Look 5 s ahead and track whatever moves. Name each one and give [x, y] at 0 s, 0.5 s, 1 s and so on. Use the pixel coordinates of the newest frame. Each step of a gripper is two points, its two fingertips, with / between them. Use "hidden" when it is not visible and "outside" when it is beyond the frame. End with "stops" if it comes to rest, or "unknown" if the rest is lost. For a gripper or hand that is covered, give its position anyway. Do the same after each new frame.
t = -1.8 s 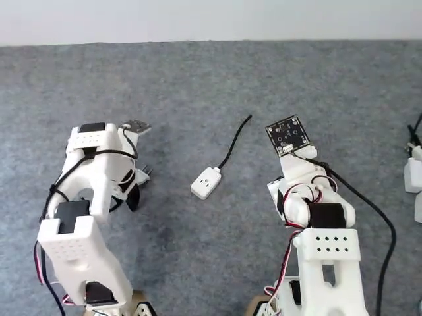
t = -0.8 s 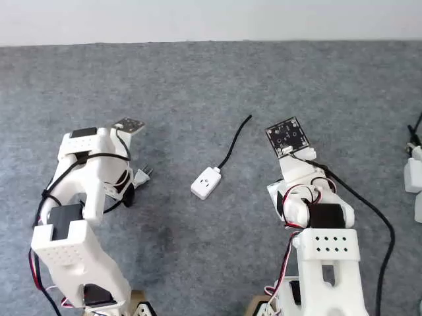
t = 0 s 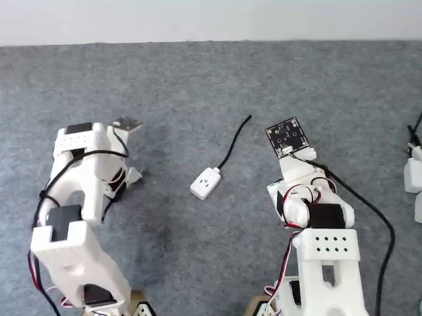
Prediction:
left gripper: [113, 196]/[117, 200] [110, 195]/[120, 206] [107, 194]/[122, 210] [105, 195]/[118, 207] [104, 197]/[112, 205] [101, 190]/[108, 196] [103, 175]/[115, 185] [110, 178]/[128, 194] [112, 182]/[132, 198] [116, 179]/[136, 194] [126, 180]/[138, 192]
right gripper: [277, 184]/[285, 181] [277, 186]/[284, 183] [276, 187]/[284, 184] [276, 187]/[284, 184] [276, 187]/[284, 184] [276, 187]/[284, 184] [276, 189]/[285, 186] [276, 193]/[286, 189] stops

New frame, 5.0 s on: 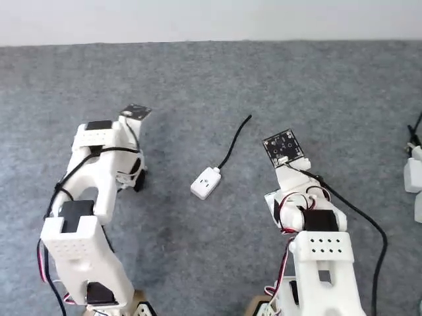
white plug with black cord: [132, 179] [133, 176] [131, 163] [146, 164] [175, 181] [190, 196] [190, 194] [189, 189] stops
left gripper: [126, 180]/[138, 192] [131, 181]/[138, 187] [126, 166]/[133, 171] [143, 166]/[150, 171] [174, 180]/[180, 186] [190, 194]/[196, 201] [189, 192]/[195, 200] [182, 188]/[197, 203] [173, 189]/[193, 208] [164, 190]/[183, 208] [155, 191]/[176, 206]
right gripper: [276, 195]/[286, 190] [276, 195]/[286, 190] [276, 195]/[286, 190] [276, 195]/[286, 190] [277, 194]/[289, 190] [279, 195]/[292, 190] [279, 196]/[294, 191] [279, 197]/[295, 191] [279, 197]/[299, 189] [278, 197]/[307, 187] [277, 197]/[313, 184]

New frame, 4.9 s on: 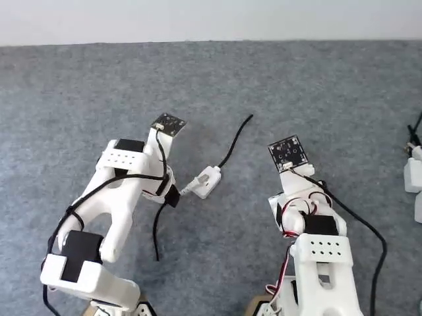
white plug with black cord: [189, 189] [186, 180] [185, 180] [185, 180] [185, 180] [185, 180] [185, 179] [184, 179] stops
left gripper: [156, 191]/[175, 207] [151, 194]/[179, 199] [159, 207]/[190, 213] [158, 210]/[191, 214] [152, 213]/[185, 211] [153, 218]/[184, 214] [157, 214]/[170, 214] [157, 202]/[166, 203] [155, 189]/[164, 189] [154, 176]/[163, 176] [149, 180]/[158, 179]

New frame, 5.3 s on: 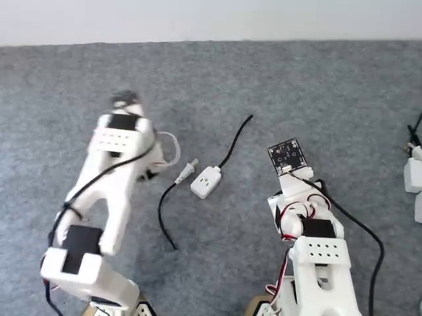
left gripper: [141, 179]/[150, 178] [74, 165]/[84, 161] [47, 174]/[56, 168] [21, 184]/[27, 178] [20, 184]/[27, 177] [49, 162]/[56, 155] [55, 154]/[63, 147] [77, 156]/[85, 151] [128, 170]/[136, 170] [159, 188]/[167, 193] [164, 192]/[171, 199]
right gripper: [276, 196]/[315, 182] [274, 197]/[314, 182] [273, 198]/[313, 182] [272, 198]/[313, 182] [272, 199]/[312, 183] [271, 200]/[311, 184] stops

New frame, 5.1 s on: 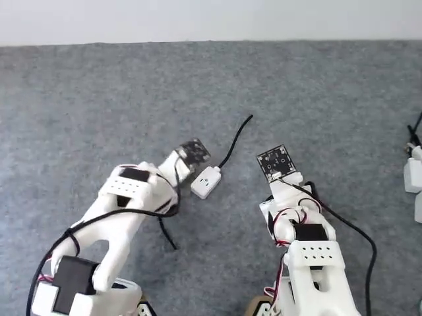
white plug with black cord: [182, 177] [182, 177] [179, 176] [173, 173] [167, 171] [164, 169] [163, 169] [163, 170] [162, 171] [160, 169] [164, 165]
left gripper: [164, 192]/[171, 199] [165, 187]/[173, 195] [164, 182]/[172, 190] [162, 178]/[169, 185] [159, 174]/[166, 181] [145, 177]/[154, 186] [147, 180]/[159, 192] [150, 178]/[164, 192] [152, 176]/[167, 192] [150, 174]/[165, 188] [155, 176]/[162, 183]

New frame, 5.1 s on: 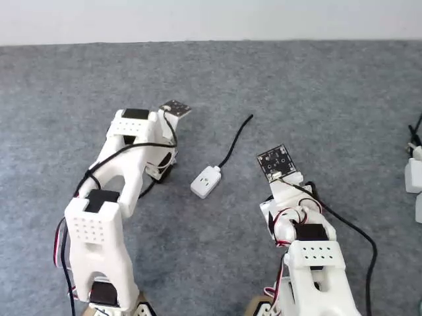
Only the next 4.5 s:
white plug with black cord: [165, 165] [156, 161] [147, 167] [169, 184] [192, 197] [198, 195] [201, 196] [203, 200] [205, 202] hidden
left gripper: [156, 176]/[162, 182] [148, 171]/[154, 176] [138, 174]/[144, 179] [162, 185]/[167, 191] [185, 195]/[189, 201] [191, 193]/[194, 200] [193, 195]/[196, 201] [195, 198]/[198, 205] [196, 198]/[200, 209] [196, 198]/[201, 212]
right gripper: [268, 200]/[307, 183] [268, 200]/[307, 183] [268, 200]/[307, 183] [268, 200]/[307, 183] [271, 185]/[313, 171] [245, 181]/[286, 158] [233, 181]/[274, 157] [227, 182]/[268, 158] [225, 187]/[263, 163] [230, 186]/[267, 164]

